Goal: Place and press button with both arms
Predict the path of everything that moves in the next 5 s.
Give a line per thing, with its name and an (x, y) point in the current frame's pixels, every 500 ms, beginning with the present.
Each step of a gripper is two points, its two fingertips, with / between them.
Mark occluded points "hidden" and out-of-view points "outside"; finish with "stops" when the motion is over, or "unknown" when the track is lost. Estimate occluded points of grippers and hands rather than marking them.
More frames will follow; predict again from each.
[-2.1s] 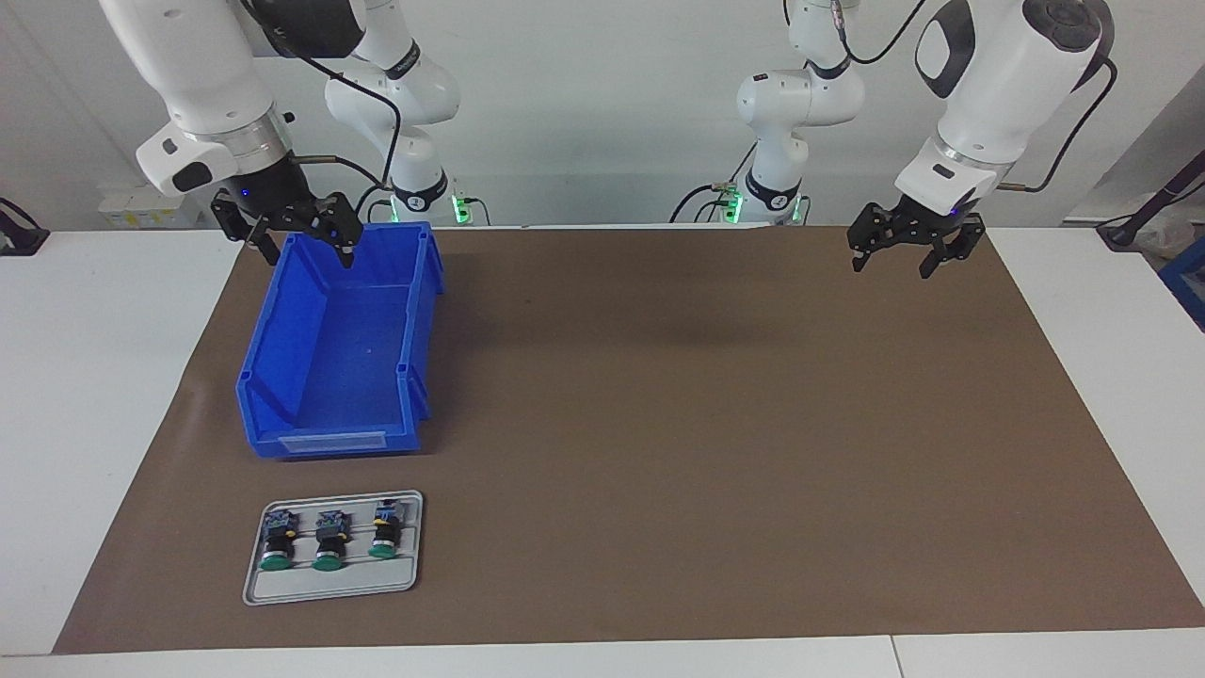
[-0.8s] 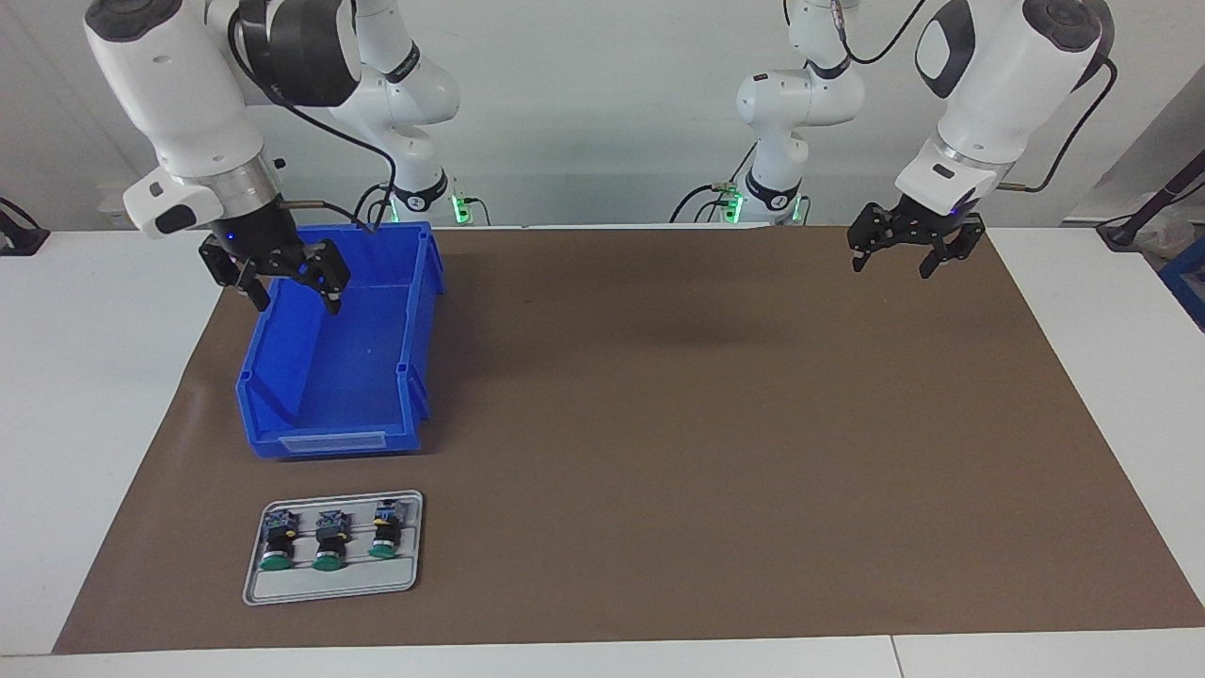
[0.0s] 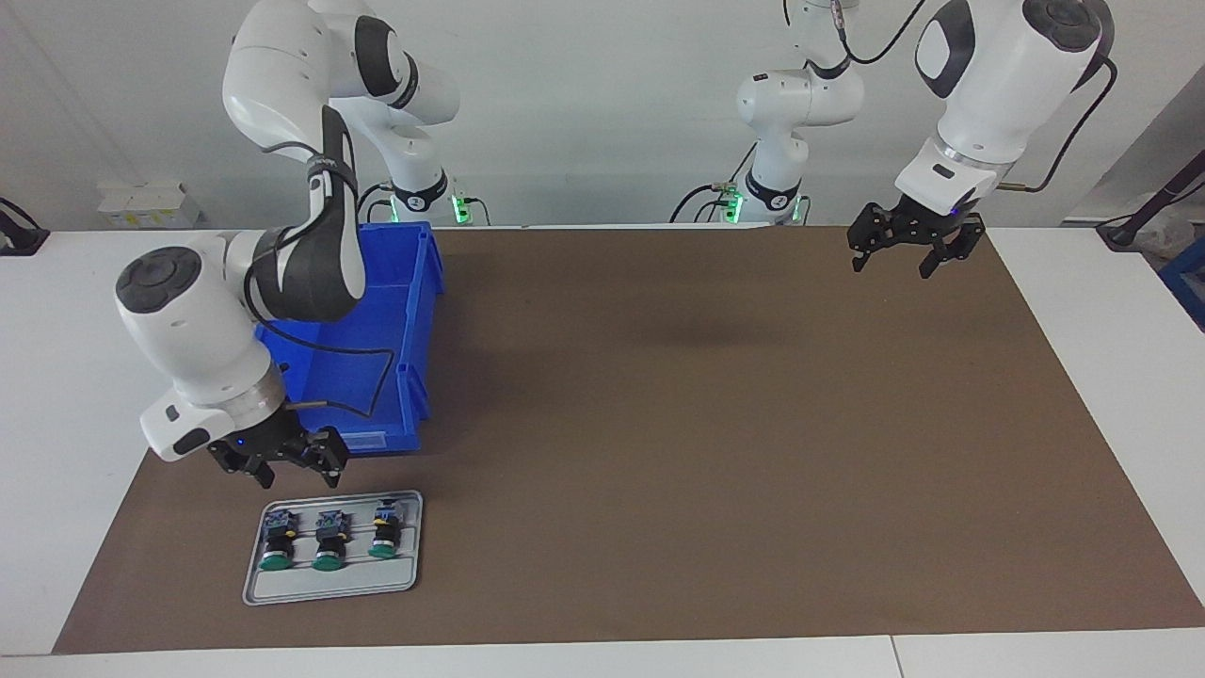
green push button: (329, 541) (329, 541) (329, 541) (329, 541) (329, 541) (321, 535) (333, 520) (456, 470) (577, 421) (634, 390) (658, 382)
robot's right gripper: (270, 479)/(332, 479) (292, 520)/(350, 511) (302, 533)/(354, 520) (300, 539)/(346, 528) (306, 535)/(350, 524) (313, 540)/(340, 534) (329, 503)/(355, 506) (464, 456)/(481, 470) (593, 404)/(605, 421) (645, 381)/(652, 399) (668, 377)/(673, 394)

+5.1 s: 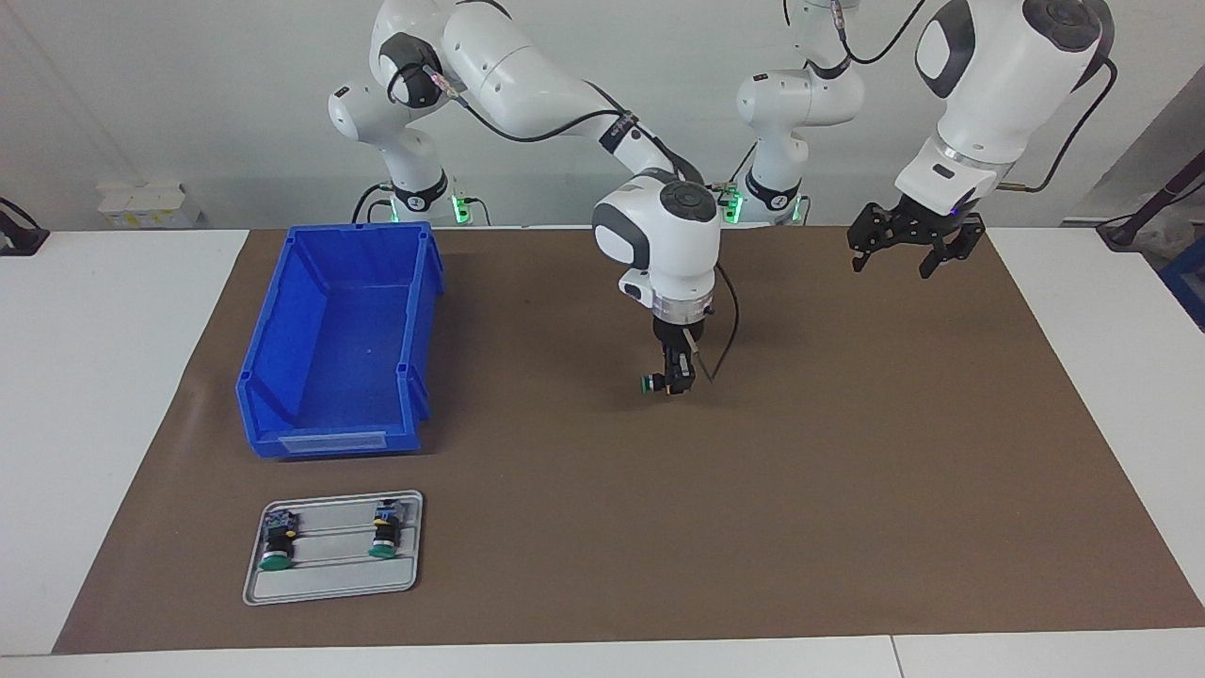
robot's left gripper: (862, 266)/(924, 271) (862, 266)/(924, 271) (860, 266)/(923, 271) (861, 272)/(925, 277) (811, 286)/(876, 301) (720, 316)/(764, 352) (652, 317)/(673, 358) (655, 334)/(665, 373) (653, 341)/(661, 378) (648, 342)/(655, 377) (645, 343)/(652, 373)
robot's right gripper: (671, 374)/(676, 392) (677, 361)/(682, 378) (679, 346)/(690, 378) (657, 340)/(671, 380) (552, 339)/(575, 378) (414, 292)/(457, 320) (300, 266)/(365, 274) (286, 262)/(355, 266) stops

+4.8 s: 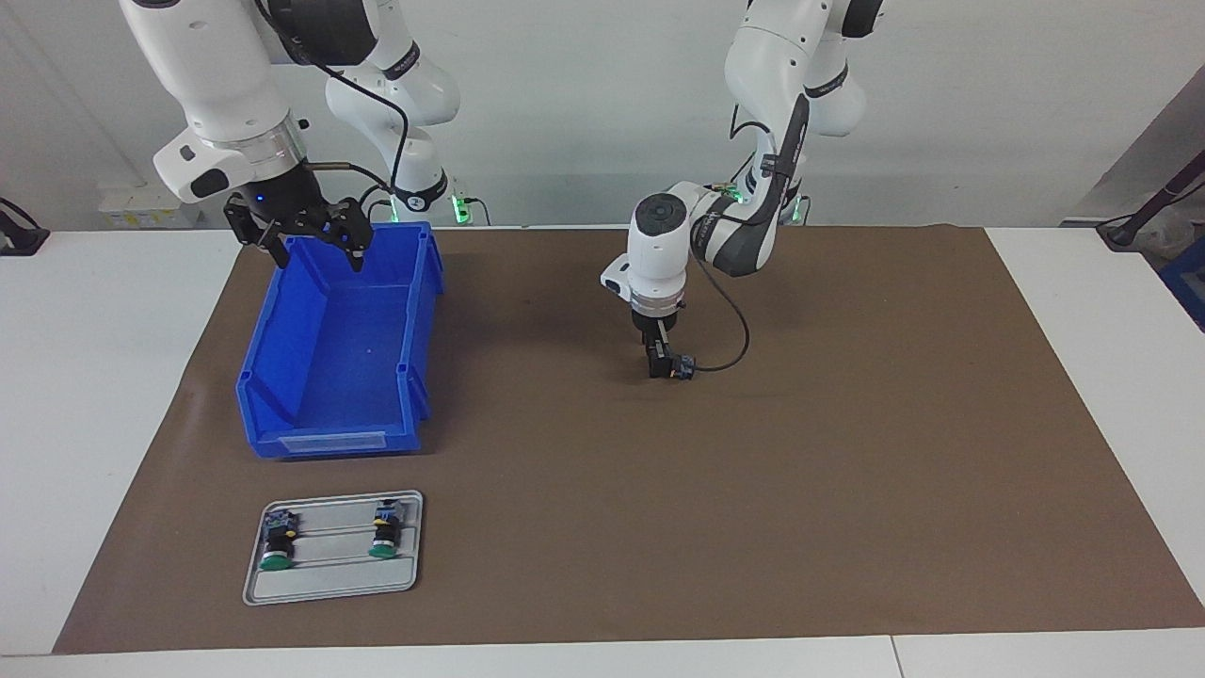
green push button: (672, 367) (672, 367) (672, 367) (672, 366) (672, 365) (678, 362) (711, 370) (750, 374) (755, 373) (743, 368) (713, 367)
robot's left gripper: (646, 343)/(654, 375) (650, 343)/(658, 377) (655, 343)/(660, 379) (660, 344)/(661, 378) (659, 349)/(660, 372) (660, 353)/(663, 369) (686, 370)/(695, 386) (733, 367)/(749, 386) (735, 373)/(751, 390) (726, 366)/(742, 383) (701, 358)/(716, 375)

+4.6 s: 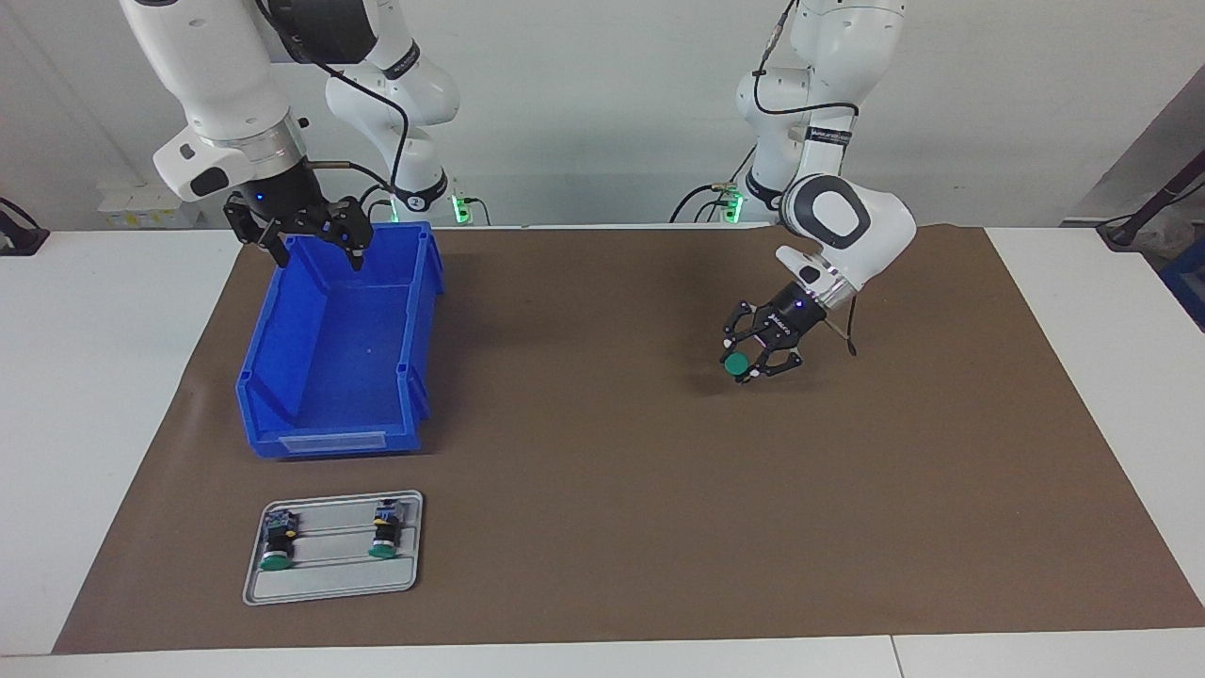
green push button: (740, 367) (705, 366) (670, 366) (649, 368) (651, 378) (650, 387) stops
robot's left gripper: (722, 364)/(738, 381) (687, 357)/(702, 375) (655, 363)/(668, 380) (633, 361)/(648, 378) (638, 369)/(654, 387) (638, 391)/(654, 409) (632, 391)/(647, 408) (634, 385)/(649, 402) stops

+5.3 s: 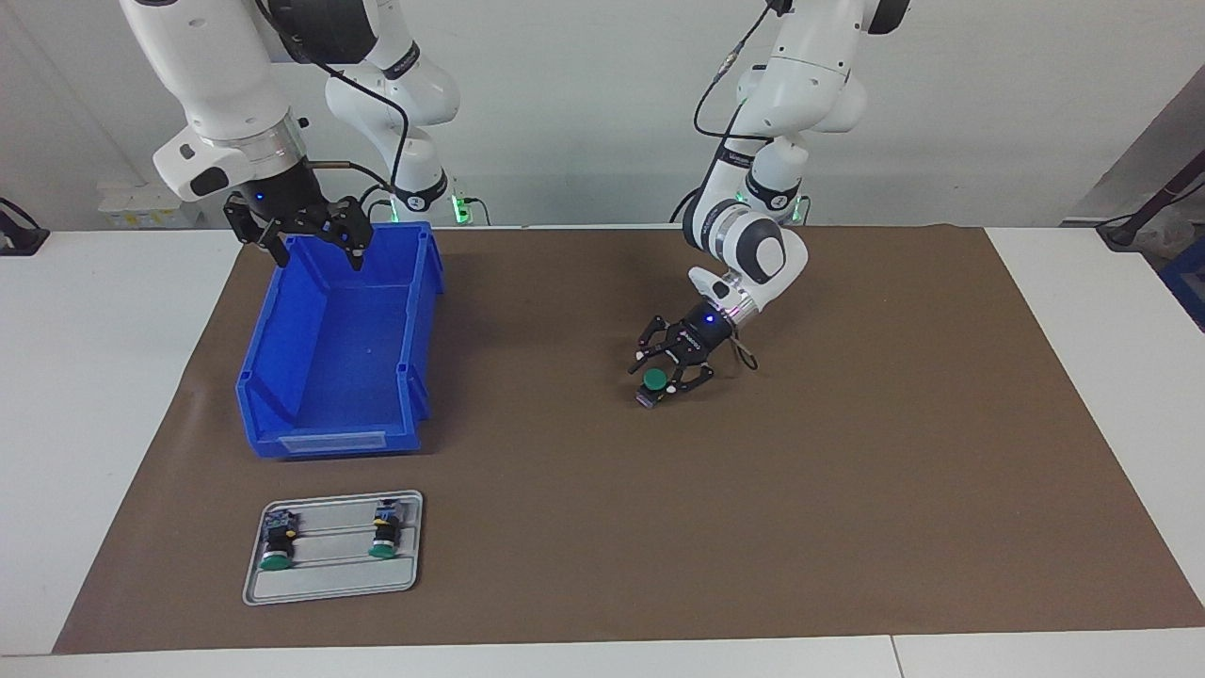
robot's left gripper: (632, 375)/(654, 399) (631, 370)/(661, 401) (625, 365)/(660, 401) (625, 368)/(662, 401) (624, 365)/(663, 397) (630, 373)/(673, 406) (680, 398)/(732, 431) (716, 412)/(764, 446) (742, 404)/(777, 441) (767, 370)/(809, 403) (723, 351)/(780, 370)

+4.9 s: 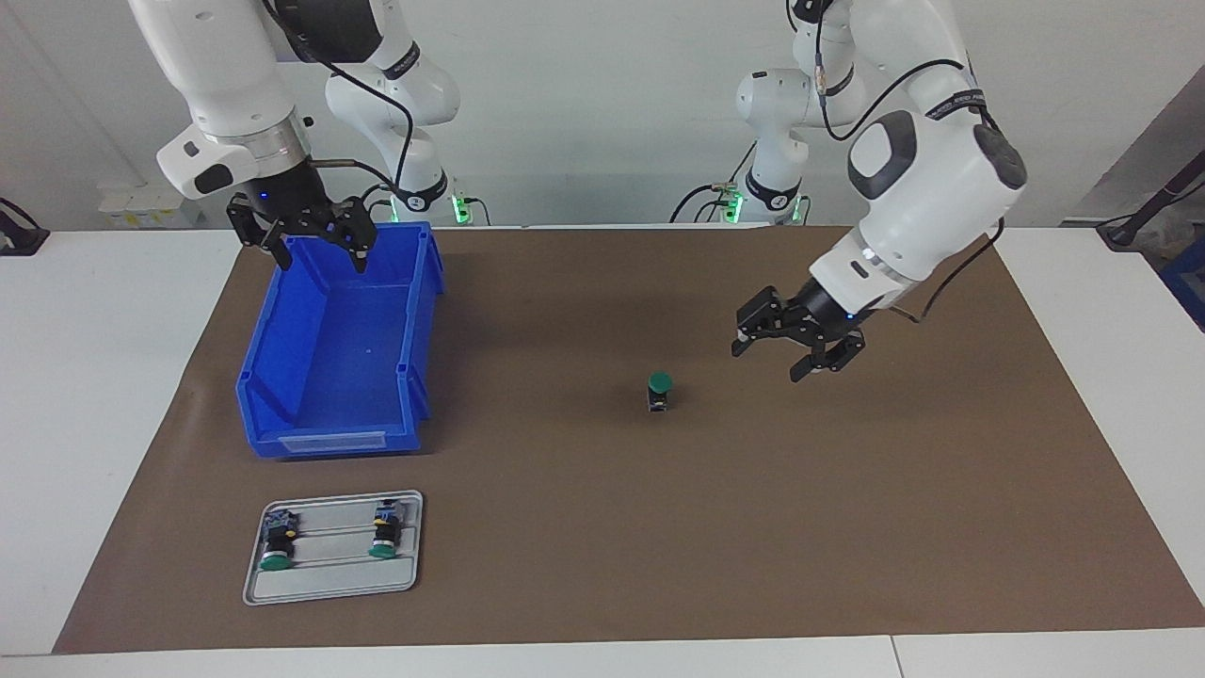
robot's left gripper: (739, 352)/(793, 375) (669, 343)/(717, 354) (674, 366)/(674, 366) (664, 376)/(664, 377) (658, 390)/(659, 390) (661, 391)/(662, 391) (674, 363)/(674, 363) (776, 328)/(777, 328) (873, 283)/(885, 284) (857, 276)/(923, 283) (875, 273)/(938, 277)
robot's right gripper: (290, 265)/(359, 267) (290, 265)/(359, 267) (287, 265)/(356, 268) (286, 265)/(355, 268) (286, 265)/(355, 268) (286, 265)/(356, 268) (291, 265)/(360, 267) (355, 274)/(420, 277) (462, 301)/(518, 306) (551, 341)/(603, 348) (606, 363)/(656, 372)

